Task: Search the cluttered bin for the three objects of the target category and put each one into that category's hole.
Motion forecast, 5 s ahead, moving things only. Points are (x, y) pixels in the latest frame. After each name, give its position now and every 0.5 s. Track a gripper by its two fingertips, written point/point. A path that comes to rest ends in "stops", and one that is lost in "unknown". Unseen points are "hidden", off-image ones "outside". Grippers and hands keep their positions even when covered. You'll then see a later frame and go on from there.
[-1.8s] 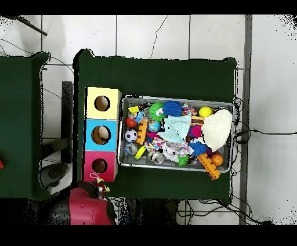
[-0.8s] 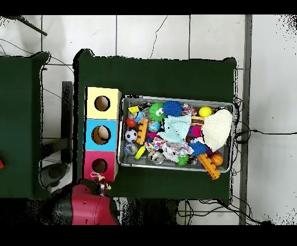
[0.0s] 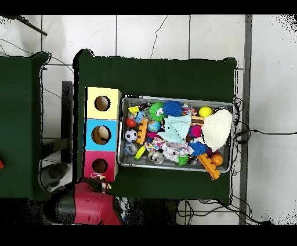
small plush toy with string loop: (103, 182) (103, 181) (100, 174) (97, 167) (94, 163) (98, 159) (101, 158) (102, 157) stops
gripper: (104, 177)/(104, 177) (104, 177)/(104, 177) (103, 171)/(103, 171) (99, 162)/(99, 162) (96, 158)/(96, 158) (99, 154)/(100, 154) (103, 154)/(103, 154) (103, 153)/(104, 153) (104, 152)/(105, 152) stops

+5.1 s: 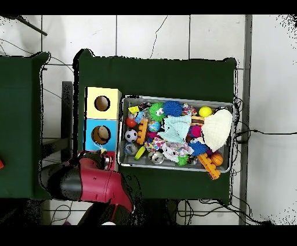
small plush toy with string loop: (103, 155) (103, 156) (99, 159) (97, 162) (98, 168) (97, 173) (94, 176) stops
gripper: (105, 150)/(106, 151) (104, 151)/(104, 151) (100, 153)/(100, 153) (98, 157)/(99, 157) (100, 165)/(101, 165) (99, 168)/(99, 168) (94, 171)/(94, 171) stops

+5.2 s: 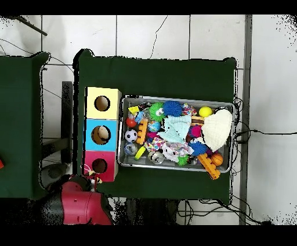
small plush toy with string loop: (93, 177) (94, 176) (96, 173) (98, 170) stops
gripper: (94, 172)/(94, 172) (95, 171)/(95, 171) (96, 168)/(97, 168) (99, 163)/(100, 163) (101, 162)/(101, 162) (101, 162)/(101, 162) (101, 162)/(101, 162) (100, 162)/(102, 162) (98, 161)/(106, 162) stops

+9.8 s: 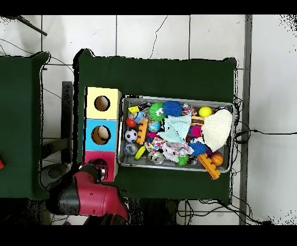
gripper: (96, 160)/(106, 161) (108, 151)/(118, 153) (122, 147)/(132, 150) (137, 134)/(147, 137) (167, 114)/(177, 118) (188, 111)/(197, 116) (198, 110)/(207, 114) (194, 112)/(203, 115) (189, 113)/(198, 115) (181, 118)/(190, 119) (169, 120)/(178, 121)

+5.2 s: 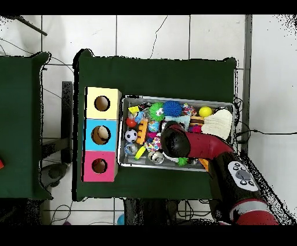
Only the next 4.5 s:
light blue cloth: (175, 129) (176, 128) (176, 128) (175, 127) (170, 125) (163, 126) (158, 129) (153, 134) (145, 139) (141, 143)
gripper: (166, 121)/(175, 122) (168, 120)/(176, 121) (171, 118)/(175, 118) (171, 118)/(175, 119) (166, 118)/(167, 118) (159, 119)/(159, 119) (155, 126)/(155, 126) (150, 133)/(151, 133) (140, 136)/(140, 136) (138, 142)/(139, 142)

